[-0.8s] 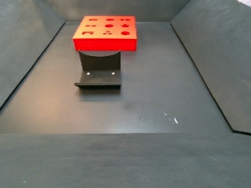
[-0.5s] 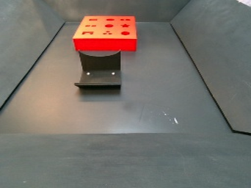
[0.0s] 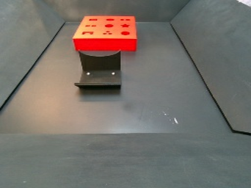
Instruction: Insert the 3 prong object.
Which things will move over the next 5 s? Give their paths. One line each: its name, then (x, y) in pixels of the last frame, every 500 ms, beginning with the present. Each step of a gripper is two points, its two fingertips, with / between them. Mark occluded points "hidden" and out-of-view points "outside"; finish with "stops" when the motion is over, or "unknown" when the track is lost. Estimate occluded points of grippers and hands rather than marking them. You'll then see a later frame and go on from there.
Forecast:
brown three-prong peg: hidden hidden hidden (113, 1) (108, 4) (104, 5) (100, 6) (97, 8) (96, 10) (99, 11) (102, 11)
robot gripper: outside outside outside outside (100, 1)/(114, 0) (96, 2)/(111, 1) (92, 4)/(107, 3) (89, 6)/(104, 6) (88, 9)/(103, 8) (91, 10)/(106, 9) (94, 10)/(109, 9)

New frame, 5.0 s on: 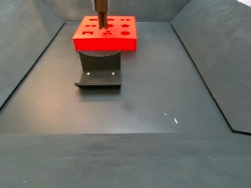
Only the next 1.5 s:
brown three-prong peg: (102, 11) (104, 15) (107, 16) (104, 20)
robot gripper: (94, 10)/(109, 9) (96, 14)/(110, 13) (99, 15)/(114, 14) (97, 19)/(111, 18)

